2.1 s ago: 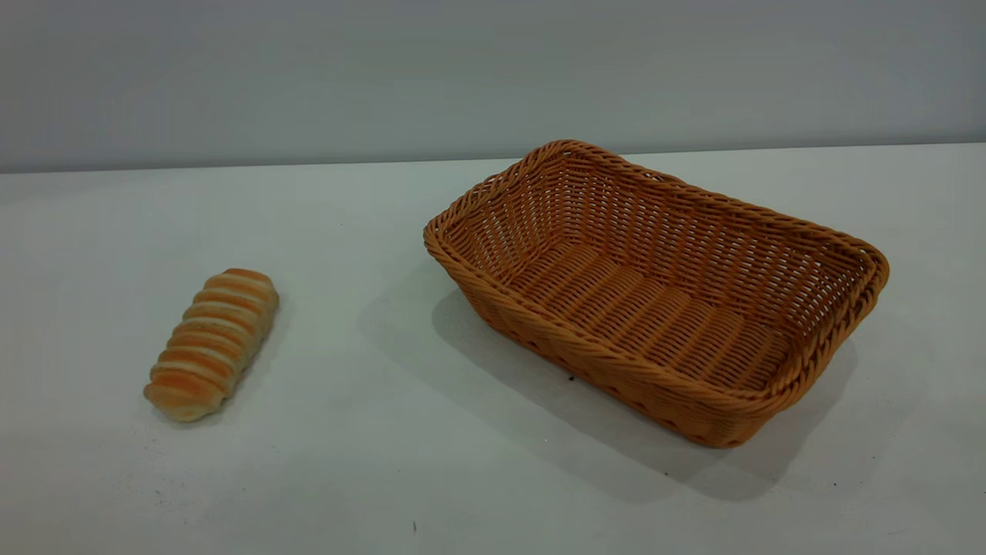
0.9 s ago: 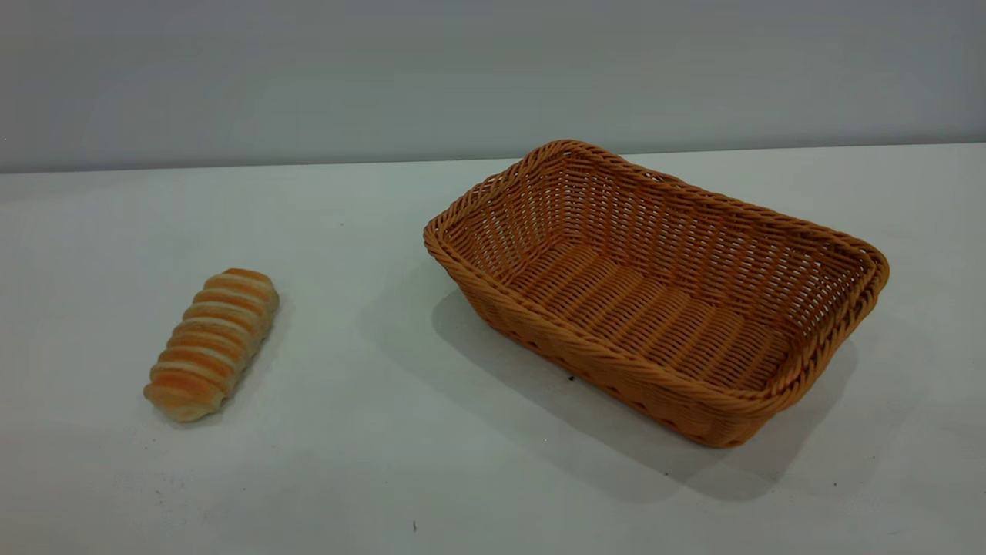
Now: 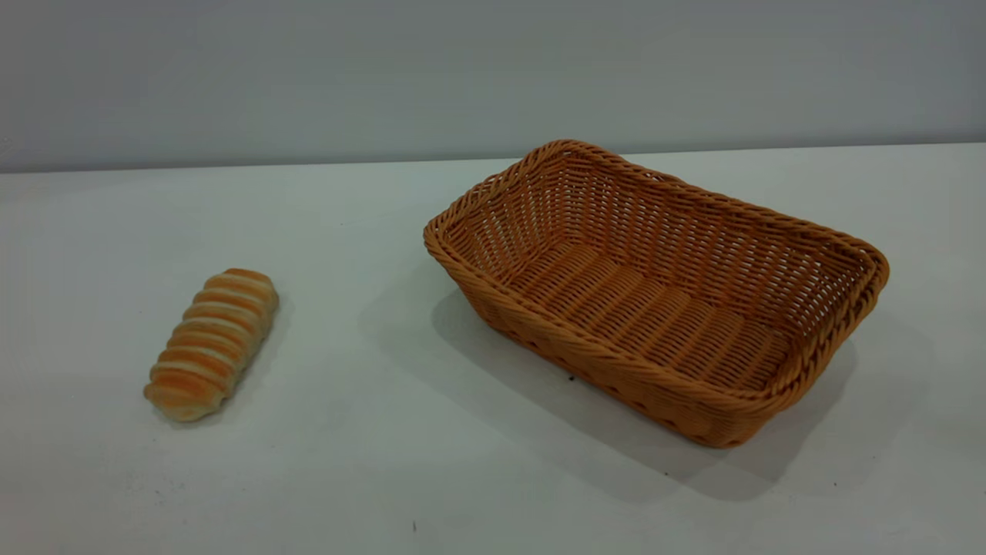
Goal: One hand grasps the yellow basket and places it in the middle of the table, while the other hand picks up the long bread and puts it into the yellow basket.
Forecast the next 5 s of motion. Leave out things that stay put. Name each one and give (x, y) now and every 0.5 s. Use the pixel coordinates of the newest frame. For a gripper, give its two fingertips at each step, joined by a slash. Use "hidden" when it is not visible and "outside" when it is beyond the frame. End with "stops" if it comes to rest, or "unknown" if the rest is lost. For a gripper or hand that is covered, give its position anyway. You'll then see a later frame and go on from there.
yellow-brown wicker basket: (655, 296) (655, 296) (654, 295) (649, 293) (590, 306) (516, 322) (443, 338) (425, 342) (425, 342) (425, 342) (415, 334)
robot's left gripper: outside outside outside outside outside outside outside outside outside (66, 342)/(137, 343) (142, 346)/(203, 354)
robot's right gripper: outside (954, 227)/outside (812, 294)/(869, 326) (782, 335)/(821, 360) (709, 300)/(718, 304) (607, 334)/(622, 339) (625, 233)/(677, 257) (786, 194)/(841, 213) (942, 202)/outside (971, 198)/outside (970, 197)/outside

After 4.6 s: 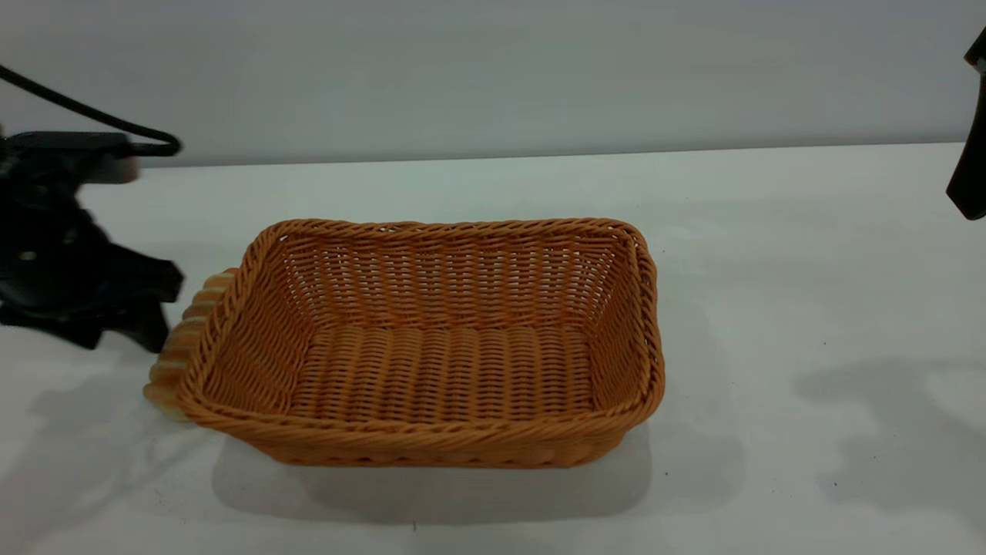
long ridged bread: (213, 344) (209, 345) (202, 341) (183, 302) (176, 237) (237, 295) (297, 353) (303, 359) stops
robot's left gripper: (92, 336)/(159, 339) (150, 354)/(210, 362) (184, 366)/(190, 367) (166, 311)/(173, 312) (144, 204)/(152, 206) (307, 269)/(316, 276) (238, 171)/(299, 210) outside outside outside outside
robot's right gripper: (970, 197)/outside (970, 197)/outside (970, 197)/outside (969, 196)/outside (969, 195)/outside (969, 196)/outside outside outside outside outside outside

